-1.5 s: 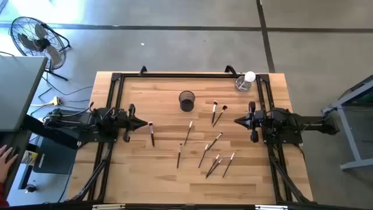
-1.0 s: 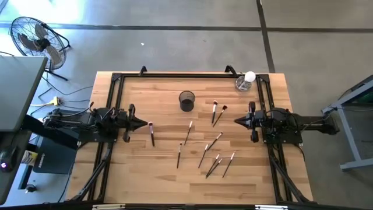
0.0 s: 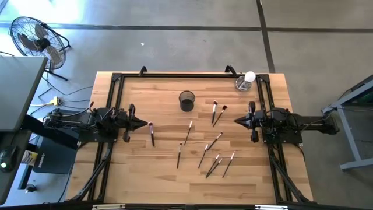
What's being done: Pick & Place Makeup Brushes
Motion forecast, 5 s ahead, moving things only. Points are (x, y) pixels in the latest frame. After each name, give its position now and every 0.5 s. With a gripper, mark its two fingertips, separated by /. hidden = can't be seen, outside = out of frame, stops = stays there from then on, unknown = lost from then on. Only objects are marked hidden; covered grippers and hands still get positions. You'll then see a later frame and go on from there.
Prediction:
thick makeup brush with black handle: (152, 134) (152, 134) (152, 134) (152, 134) (152, 134) (152, 134) (152, 134) (152, 134) (150, 135) (155, 132) (178, 115)
robot's left gripper: (148, 124)/(148, 124) (148, 124)/(148, 124) (153, 115)/(153, 115) (159, 110)/(159, 110) (148, 114)/(151, 115) (145, 120)/(149, 120) (148, 127)/(152, 127) (149, 128)/(153, 129) (151, 129)/(152, 129) (157, 125)/(158, 126) (186, 106)/(186, 107)

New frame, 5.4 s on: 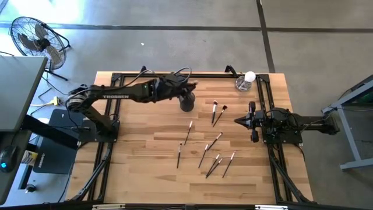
thick makeup brush with black handle: (189, 88) (189, 91) (188, 94) (189, 97) stops
robot's left gripper: (194, 85)/(195, 86) (188, 79)/(189, 80) (190, 85)/(191, 86) (189, 85)/(191, 88) (194, 88)/(194, 88) (182, 117)/(182, 117) (168, 117)/(168, 117) (166, 116)/(166, 116) (165, 117)/(165, 117) stops
robot's right gripper: (235, 121)/(235, 121) (235, 121)/(235, 121) (235, 121)/(235, 121) (235, 121)/(235, 121) (235, 121)/(235, 121) (235, 121)/(235, 121) (234, 114)/(234, 114) (221, 105)/(221, 105) (217, 108)/(217, 108) (216, 106)/(218, 106) (214, 101)/(218, 100)

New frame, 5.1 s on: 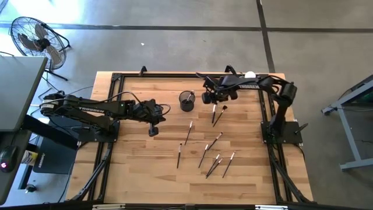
thick makeup brush with black handle: (214, 112) (214, 112) (216, 108) (203, 95) (185, 93) (183, 95) (184, 98) stops
robot's left gripper: (166, 120)/(166, 120) (166, 120)/(166, 120) (165, 120)/(165, 120) (163, 121)/(163, 121) (162, 121)/(162, 121) (162, 121)/(162, 121) (162, 121)/(162, 121) (162, 121)/(162, 121) (166, 118)/(167, 121) (169, 122)/(171, 126) (175, 136)/(178, 139)
robot's right gripper: (214, 102)/(218, 101) (215, 105)/(218, 104) (218, 100)/(218, 100) (202, 81)/(202, 81) (178, 86)/(178, 86) (179, 85)/(179, 85) (181, 90)/(182, 88) (188, 89)/(190, 86) (208, 110)/(208, 109) (214, 133)/(215, 133) (216, 147)/(217, 146)

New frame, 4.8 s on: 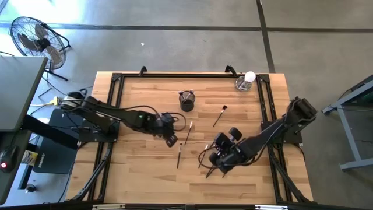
thin makeup brush with dark tip: (179, 156) (179, 156) (179, 156) (179, 156) (177, 156) (175, 155) (175, 151) (175, 148) (175, 146) stops
thin makeup brush with pale tip: (188, 133) (188, 133) (188, 133) (188, 133) (188, 133) (188, 133) (189, 133) (193, 133) (198, 134) stops
robot's left gripper: (172, 130)/(175, 133) (178, 139)/(182, 142) (178, 141)/(181, 144) (178, 142)/(181, 144) (180, 145)/(180, 145) (180, 144)/(180, 144) (183, 138)/(183, 138) (181, 136)/(181, 136) (178, 133)/(180, 135) stops
robot's right gripper: (216, 142)/(216, 142) (217, 149)/(218, 149) stops

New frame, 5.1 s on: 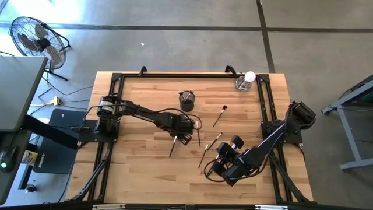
thin makeup brush with dark tip: (174, 145) (174, 145) (174, 145) (172, 144) (172, 142) (176, 139) (190, 133) (197, 128) (203, 123) stops
robot's left gripper: (175, 134)/(179, 136) (174, 135)/(178, 138) (173, 138)/(176, 141) (175, 137)/(176, 137) (177, 135)/(177, 135) (180, 133)/(181, 133) (185, 126)/(185, 126) (185, 131)/(185, 131) (186, 134)/(186, 134) (191, 134)/(191, 134) (194, 122)/(194, 122)
robot's right gripper: (217, 149)/(217, 149) (217, 150)/(217, 150) (217, 150)/(217, 150) (216, 150)/(217, 150) (216, 150)/(216, 150) (216, 150)/(217, 150) (216, 150)/(217, 150) (217, 150)/(217, 150) (218, 150)/(218, 150) (217, 145)/(217, 145) (220, 131)/(220, 131)

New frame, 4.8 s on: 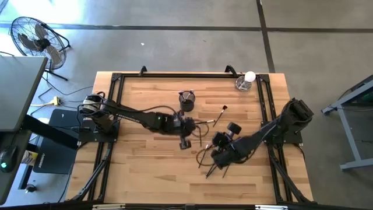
robot's left gripper: (192, 129)/(192, 129) (194, 121)/(194, 121) (196, 114)/(196, 114) (201, 115)/(202, 118) (196, 110)/(199, 116) (183, 115)/(184, 117) (169, 115)/(169, 115) (165, 123)/(165, 123) stops
robot's right gripper: (218, 135)/(218, 135) (225, 125)/(225, 125) (235, 121)/(235, 121) (238, 121)/(238, 121) (230, 132)/(230, 132) (227, 137)/(227, 137) (225, 133)/(225, 133) (228, 124)/(228, 124) (222, 131)/(226, 131) (221, 133)/(223, 134) (221, 127)/(221, 127)

